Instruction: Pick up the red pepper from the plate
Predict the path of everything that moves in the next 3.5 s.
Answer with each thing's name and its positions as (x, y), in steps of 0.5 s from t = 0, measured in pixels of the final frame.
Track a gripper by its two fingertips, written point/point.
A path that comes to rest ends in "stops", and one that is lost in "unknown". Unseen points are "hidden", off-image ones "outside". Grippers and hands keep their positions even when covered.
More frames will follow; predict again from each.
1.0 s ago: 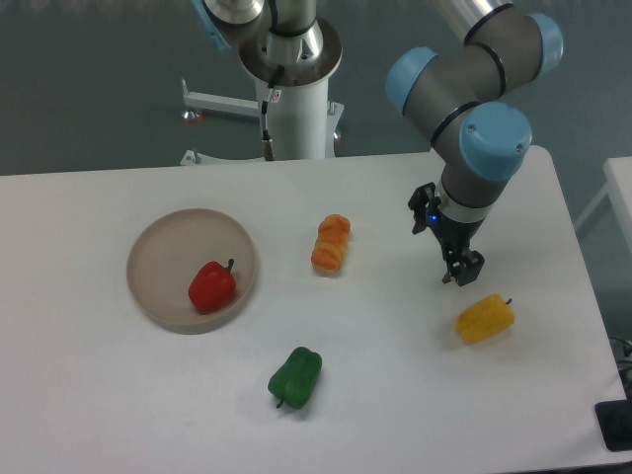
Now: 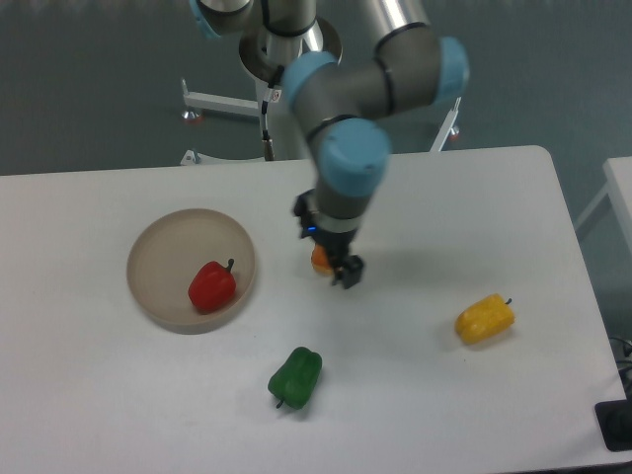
red bell pepper: (212, 286) (212, 286) (211, 289) (218, 291) (236, 289) (264, 284) (363, 260) (400, 247)
gripper: (340, 272)/(309, 229) (251, 284)/(213, 248) (229, 300)/(191, 268) (220, 300)/(184, 267) (209, 288)/(202, 282) (264, 290)/(255, 284) (363, 265)/(354, 258) (401, 249)/(394, 243)

